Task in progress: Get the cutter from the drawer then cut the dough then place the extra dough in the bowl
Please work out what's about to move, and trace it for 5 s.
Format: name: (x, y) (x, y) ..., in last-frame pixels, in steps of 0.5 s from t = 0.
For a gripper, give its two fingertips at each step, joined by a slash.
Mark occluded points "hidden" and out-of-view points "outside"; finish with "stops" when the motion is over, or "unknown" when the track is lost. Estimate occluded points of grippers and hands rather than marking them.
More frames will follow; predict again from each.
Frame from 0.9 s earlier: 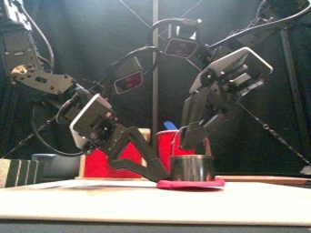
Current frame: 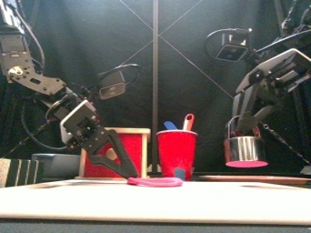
round metal cutter: (245, 145) (246, 158) (246, 166) stops
pink dough ring: (155, 182) (152, 182) (150, 182) (150, 182) (151, 182) (145, 183) (148, 115) (115, 100) (67, 118) (66, 138) (67, 152)
robot's left gripper: (122, 166)/(123, 165) (123, 152)/(124, 148) (122, 144)/(124, 140) (124, 163)/(124, 164) (124, 172)/(125, 173) (123, 174)/(123, 174) (134, 102)/(133, 96) (103, 89)/(105, 85) (62, 105)/(64, 102) (66, 127)/(68, 124) (66, 135)/(70, 132)
robot's right gripper: (239, 126)/(235, 128) (242, 142)/(226, 147) (224, 122)/(207, 131) (222, 122)/(206, 130) (223, 122)/(206, 131) (222, 122)/(206, 131) (218, 119)/(203, 128) (216, 119)/(202, 128) stops

